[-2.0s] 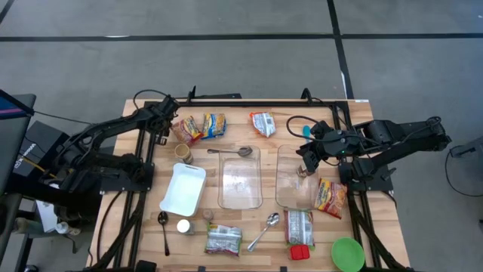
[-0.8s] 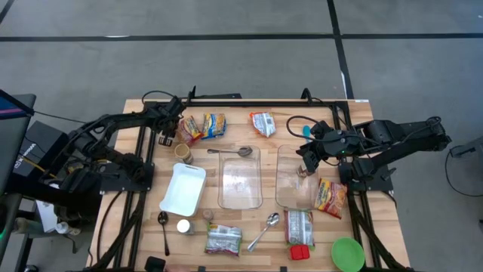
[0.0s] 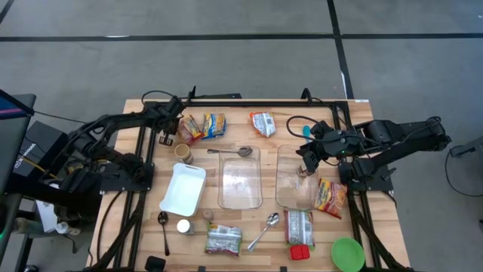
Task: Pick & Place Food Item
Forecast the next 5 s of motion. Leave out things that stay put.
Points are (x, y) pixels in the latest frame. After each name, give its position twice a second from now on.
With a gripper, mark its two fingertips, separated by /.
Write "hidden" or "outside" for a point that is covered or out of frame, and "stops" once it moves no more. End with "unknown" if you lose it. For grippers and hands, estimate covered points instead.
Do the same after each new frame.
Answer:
red snack bag: (189, 130) (187, 128) (184, 126) (176, 119) (182, 109) (190, 108) (195, 110) (199, 110) (216, 125) (232, 139) (245, 148)
robot's left gripper: (175, 127)/(175, 125) (174, 120)/(174, 119) (175, 116)/(175, 115) (172, 107)/(172, 107) (176, 96)/(176, 96) (185, 95)/(185, 95) (190, 100)/(190, 100) (189, 96)/(189, 96) (206, 109)/(206, 109) (227, 129)/(227, 129) (245, 143)/(245, 143)

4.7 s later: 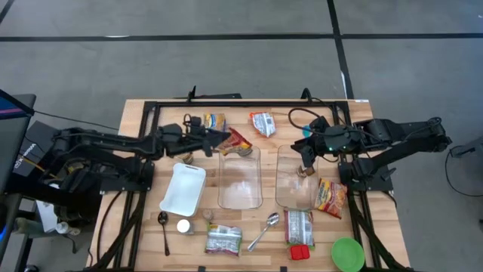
red snack bag: (234, 141) (252, 153) (246, 153) (242, 150) (239, 150) (240, 152) (240, 155) (239, 161) (240, 178) stops
robot's left gripper: (231, 135)/(231, 135) (248, 144)/(248, 144) (241, 144)/(241, 144) (237, 142)/(237, 142) (233, 140)/(233, 140) (237, 146)/(237, 146) (240, 148)/(240, 149) (241, 147)/(241, 148) (242, 146)/(244, 148) (226, 118)/(227, 119) (198, 120)/(198, 120)

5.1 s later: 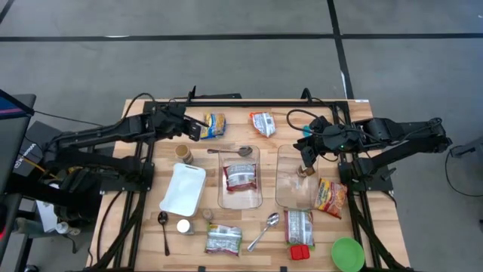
robot's left gripper: (195, 121)/(195, 121) (195, 124)/(195, 124) (198, 126)/(198, 126) (196, 134)/(199, 134) (198, 136)/(202, 137) (199, 137)/(204, 137) (201, 138)/(206, 138) (201, 138)/(206, 138) (202, 139)/(206, 139) (203, 137)/(207, 137) (204, 136)/(205, 136)

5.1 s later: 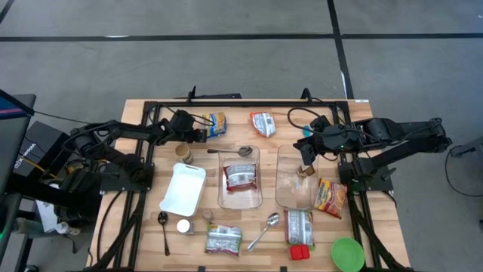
blue and yellow snack bag: (214, 125) (211, 125) (204, 124) (201, 130) (206, 141) (215, 151) (230, 167) (237, 180) (237, 184) stops
robot's left gripper: (205, 135)/(205, 135) (208, 124)/(208, 124) (202, 110)/(202, 110) (200, 121)/(200, 121) (201, 134)/(201, 134) (209, 148)/(209, 148) (232, 166)/(232, 166) (240, 177)/(240, 177) (239, 181)/(239, 181) (238, 186)/(238, 186) (235, 181)/(235, 181)

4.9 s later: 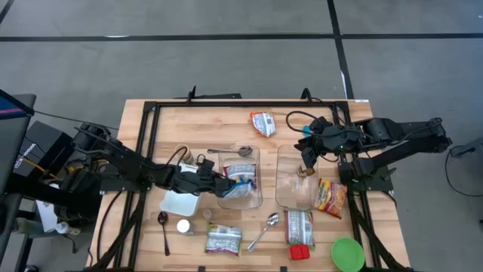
blue and yellow snack bag: (236, 187) (236, 186) (236, 190) (238, 196) (239, 200) (239, 200) (239, 200) (239, 200) (239, 200) (240, 197) (241, 194)
robot's left gripper: (236, 181)/(236, 181) (234, 176)/(234, 176) (236, 186)/(236, 186) (235, 191)/(237, 193) (239, 186)/(240, 188) (247, 179)/(247, 179) (242, 178)/(242, 178) (237, 187)/(237, 187) (241, 200)/(241, 200) (243, 197)/(243, 197) (243, 194)/(243, 194)

